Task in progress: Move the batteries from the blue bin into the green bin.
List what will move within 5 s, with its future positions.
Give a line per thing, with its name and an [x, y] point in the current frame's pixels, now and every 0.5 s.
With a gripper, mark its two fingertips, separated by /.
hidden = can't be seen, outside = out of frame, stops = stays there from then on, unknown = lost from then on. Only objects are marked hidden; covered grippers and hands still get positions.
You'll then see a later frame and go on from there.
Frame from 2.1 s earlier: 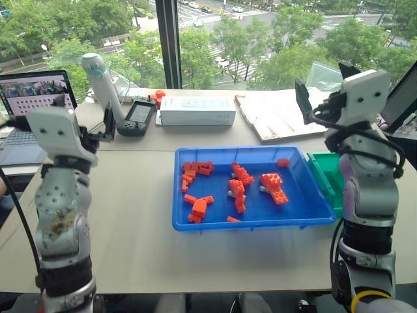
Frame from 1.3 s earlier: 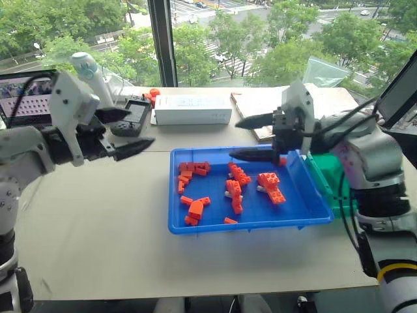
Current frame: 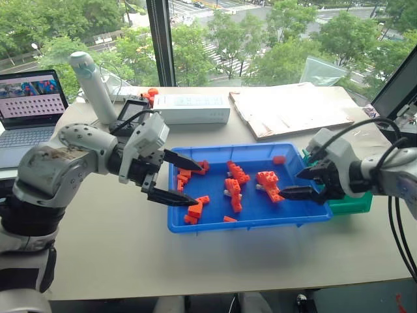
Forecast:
grey battery: [265, 188] [265, 188] [265, 190] [264, 197] [270, 203] [278, 208] [279, 209] [278, 209] [294, 181] [331, 136] [332, 184]
wide orange brick assembly: [270, 186] [270, 186] [278, 178] [276, 168] [274, 167] [276, 168] [275, 168] [274, 167] stops
left gripper: [199, 203]/[203, 168] [200, 205]/[197, 172] [195, 202]/[188, 170] [198, 202]/[190, 170] [200, 201]/[192, 169] [202, 200]/[195, 168] [203, 199]/[195, 167] [202, 201]/[194, 169] [207, 197]/[199, 166] [216, 190]/[208, 159] [215, 191]/[208, 161]
right gripper: [278, 193]/[296, 175] [265, 177]/[268, 173] [267, 175]/[273, 169] [265, 164]/[272, 158] [263, 171]/[274, 162] [268, 179]/[274, 172] [278, 191]/[280, 174] [276, 208]/[279, 174] [290, 187]/[295, 157] [326, 132]/[333, 123] [301, 153]/[324, 130]

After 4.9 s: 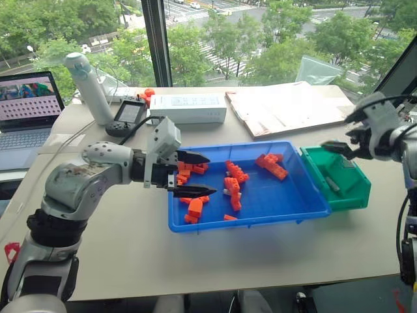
grey battery: [232, 193] [237, 193] [236, 193] [236, 192] [234, 192] [235, 192] [237, 194] [313, 156] [334, 177] hidden hidden
grey battery: [235, 172] [239, 173] hidden [242, 178] [239, 178] [240, 178] [240, 176] [239, 176] [236, 175] [240, 176] hidden
wide orange brick assembly: [271, 167] hidden [276, 168] [278, 171] [281, 180] [277, 189] [276, 191] [275, 190] [272, 189] [276, 191] [276, 190]
long orange brick assembly: [233, 193] [238, 194] [243, 185] [268, 153] [274, 163] [274, 164] [275, 164] [273, 164] [271, 164] [275, 165] [274, 165]
studded orange brick assembly: [237, 171] [241, 172] [245, 175] [246, 177] [245, 177] [249, 176] hidden [251, 173] [249, 173] [252, 174] [241, 180]
left gripper: [217, 190]/[210, 160] [207, 193]/[199, 163] [205, 192]/[197, 163] [204, 192]/[197, 162] [205, 191]/[198, 161] [203, 190]/[195, 161] [203, 191]/[194, 162] [207, 194]/[202, 164] [207, 195]/[203, 166] [206, 195]/[201, 165] [204, 194]/[198, 163]
right gripper: [321, 145]/[345, 121] [223, 181]/[240, 166] [235, 182]/[245, 172] [259, 154]/[268, 145] [245, 164]/[259, 148] [232, 197]/[237, 176] [231, 199]/[235, 189] [308, 158]/[311, 153] [310, 158]/[326, 145] [257, 175]/[273, 161] [233, 187]/[246, 173]

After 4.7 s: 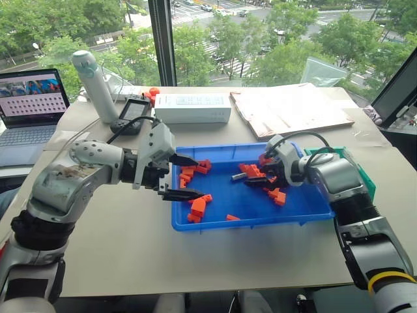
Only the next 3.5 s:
grey battery: [240, 176] hidden hidden [247, 177] [261, 167] [285, 150] [330, 155] [339, 183]
studded orange brick assembly: [252, 174] [234, 184] [217, 193] [214, 196] stops
left gripper: [205, 194]/[199, 163] [203, 194]/[198, 163] [202, 194]/[196, 164] [202, 194]/[196, 163] [204, 194]/[198, 164] [207, 196]/[201, 165] [210, 193]/[205, 163] [214, 181]/[207, 153]
right gripper: [244, 183]/[259, 170] [225, 190]/[238, 175] [207, 197]/[218, 180] [226, 184]/[240, 167] [249, 173]/[262, 160] [276, 157]/[285, 148] [316, 159]/[331, 146] [326, 163]/[349, 146]

